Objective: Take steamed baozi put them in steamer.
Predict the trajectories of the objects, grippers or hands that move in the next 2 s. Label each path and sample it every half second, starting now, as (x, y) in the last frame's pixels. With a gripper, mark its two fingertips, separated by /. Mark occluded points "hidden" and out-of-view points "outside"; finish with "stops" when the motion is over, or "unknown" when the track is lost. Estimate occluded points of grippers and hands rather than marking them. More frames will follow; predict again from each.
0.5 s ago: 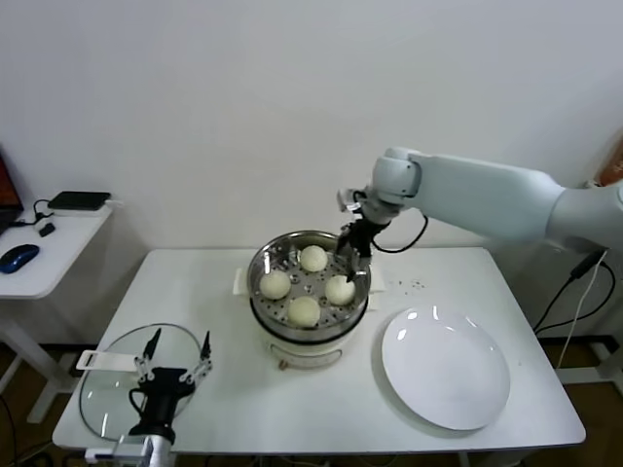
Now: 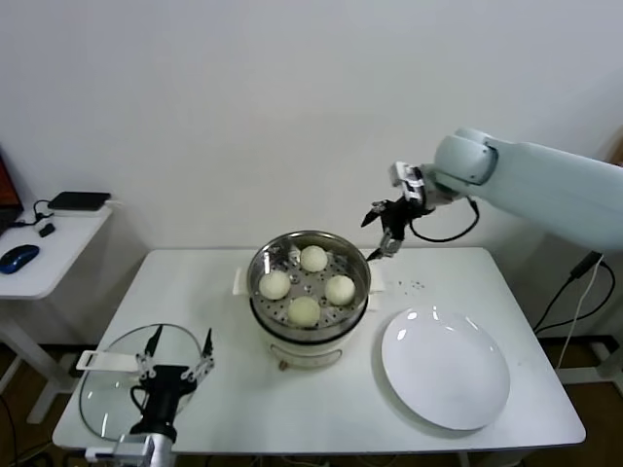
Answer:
robot's right gripper: (359, 229)/(364, 262) (386, 213)/(378, 247) (404, 207)/(381, 235) (437, 242)/(403, 257) (459, 305)/(423, 310)

